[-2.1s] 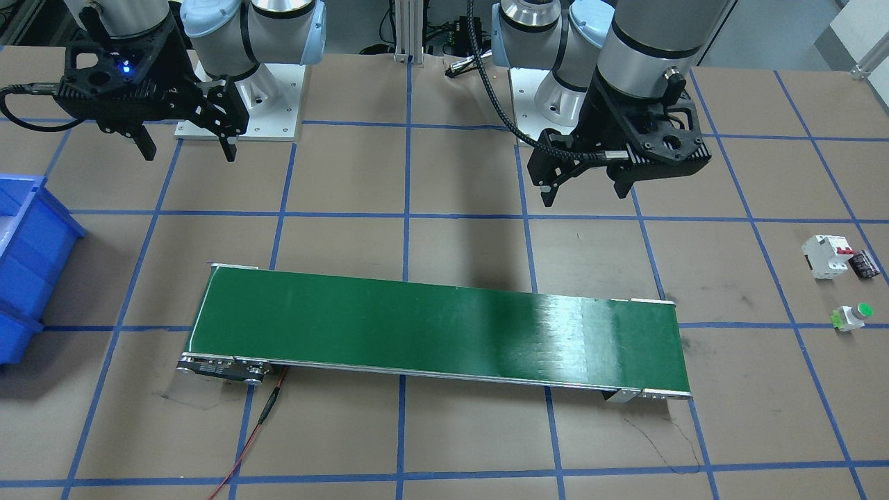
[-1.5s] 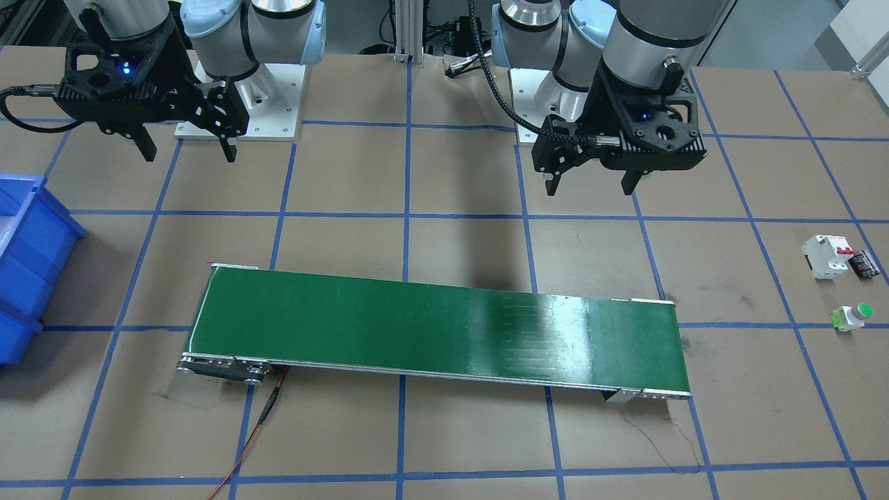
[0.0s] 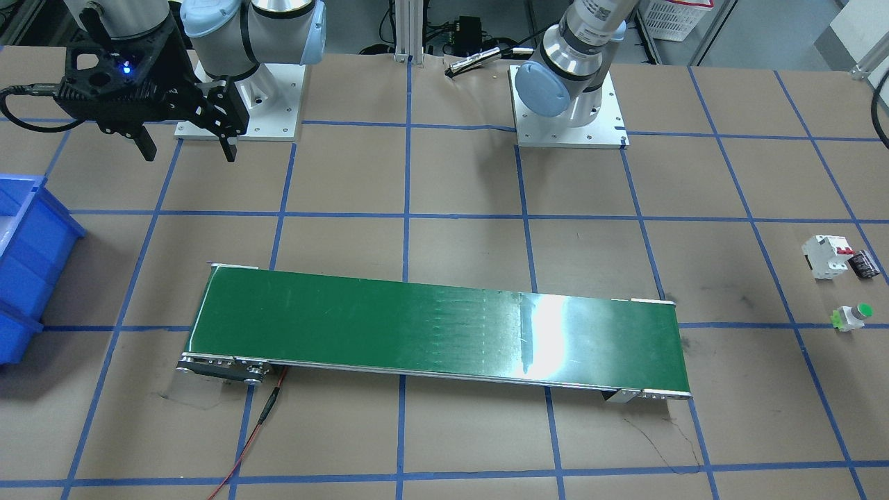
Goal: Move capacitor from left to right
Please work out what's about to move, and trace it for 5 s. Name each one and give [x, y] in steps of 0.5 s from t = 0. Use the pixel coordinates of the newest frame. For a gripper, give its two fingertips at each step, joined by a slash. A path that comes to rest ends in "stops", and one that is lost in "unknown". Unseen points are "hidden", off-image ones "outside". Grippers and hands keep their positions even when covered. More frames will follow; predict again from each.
small black cylindrical capacitor: [864, 264] [864, 264] [864, 264] [864, 264] [864, 264] [864, 264] hidden hidden hidden [857, 264] [784, 292]
robot's left gripper: outside outside outside/[882, 257] outside/[863, 270] outside/[856, 273] [886, 274]/[852, 274] [870, 276]/[856, 276] [885, 261]/[871, 261] outside [870, 283]/[849, 283] [770, 334]/[748, 331]

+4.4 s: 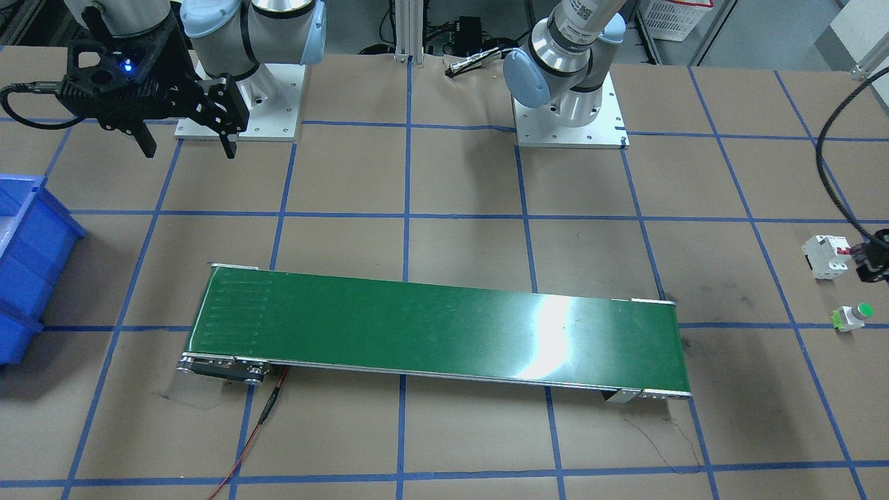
small black cylindrical capacitor: [865, 261] [792, 289] [719, 317] [662, 338] [645, 341] [628, 343] [609, 344] [583, 343] [559, 341] [534, 339] [507, 337]
robot's left gripper: [882, 278]/[862, 278] [779, 328]/[757, 325] [706, 353]/[684, 351] [676, 352]/[655, 350] [660, 355]/[640, 353] [648, 367]/[621, 364] [644, 349]/[592, 346] [632, 275]/[573, 276] [648, 210]/[585, 212] [657, 192]/[593, 194] [661, 189]/[596, 192]
robot's right gripper: [232, 157]/[158, 156] [234, 158]/[161, 157] [234, 158]/[161, 157] [234, 158]/[162, 157] [232, 159]/[159, 157] [228, 177]/[153, 176] [228, 257]/[156, 255] [278, 306]/[217, 311] [273, 313]/[221, 326] [265, 313]/[214, 324] [270, 305]/[221, 315]

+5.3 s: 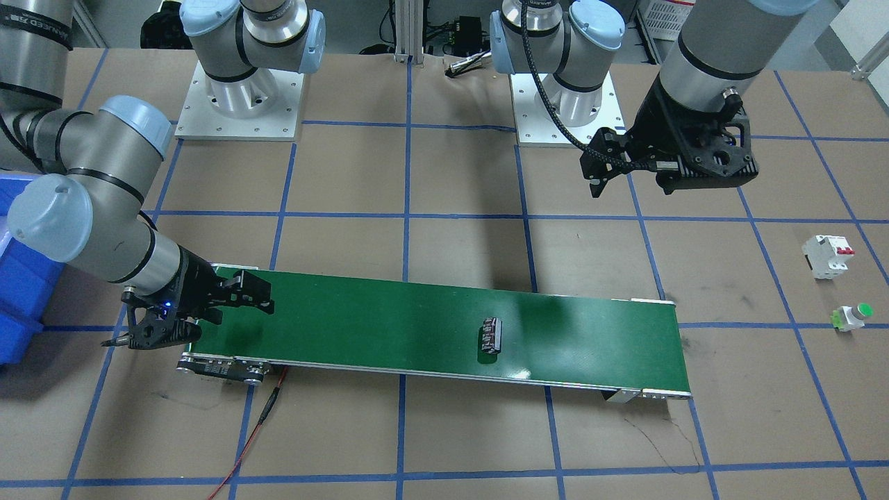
small black cylindrical capacitor: [490, 336] [464, 333] [438, 331] [412, 329] [386, 328] [361, 325] [333, 324] [308, 324] [285, 324] hidden hidden
robot's right gripper: [273, 309]/[224, 319] [275, 318]/[227, 328] [285, 318]/[236, 327] [285, 317]/[236, 326] [291, 318]/[242, 322] [317, 313]/[267, 316] [329, 311]/[279, 314] [325, 312]/[276, 315] [310, 317]/[275, 318] [235, 327]/[213, 329] [46, 279]/[21, 286]

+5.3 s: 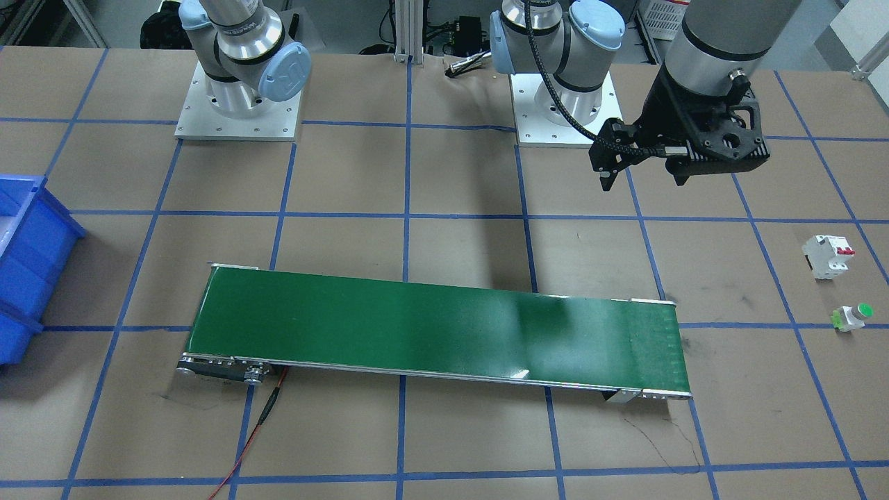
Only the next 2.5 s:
robot's right gripper: outside outside outside [10, 210]/outside [112, 162]/[32, 180] [242, 135]/[166, 145]

